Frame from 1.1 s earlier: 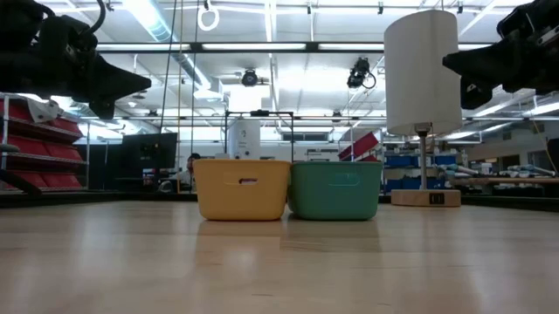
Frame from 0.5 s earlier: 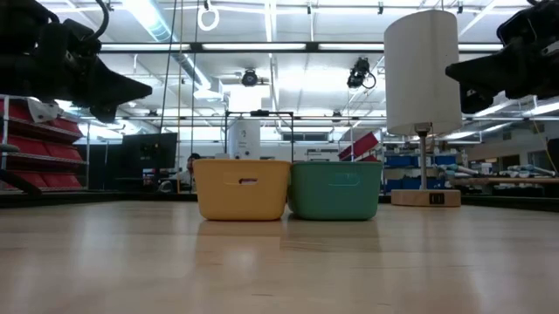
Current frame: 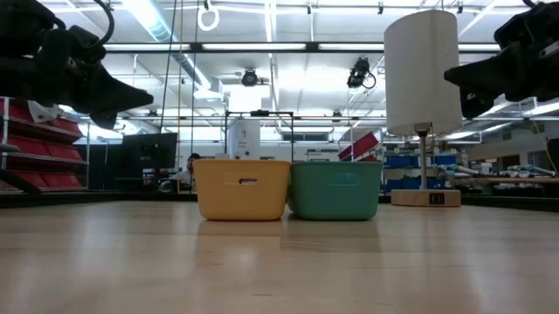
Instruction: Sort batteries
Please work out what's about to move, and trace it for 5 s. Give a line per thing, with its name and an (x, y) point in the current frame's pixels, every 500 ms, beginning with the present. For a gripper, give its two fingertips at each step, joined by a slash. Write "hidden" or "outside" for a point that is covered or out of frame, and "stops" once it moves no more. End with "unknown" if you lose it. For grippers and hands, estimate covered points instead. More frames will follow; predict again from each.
robot's left gripper: (151, 101)/(151, 101) (154, 87)/(154, 87) stops

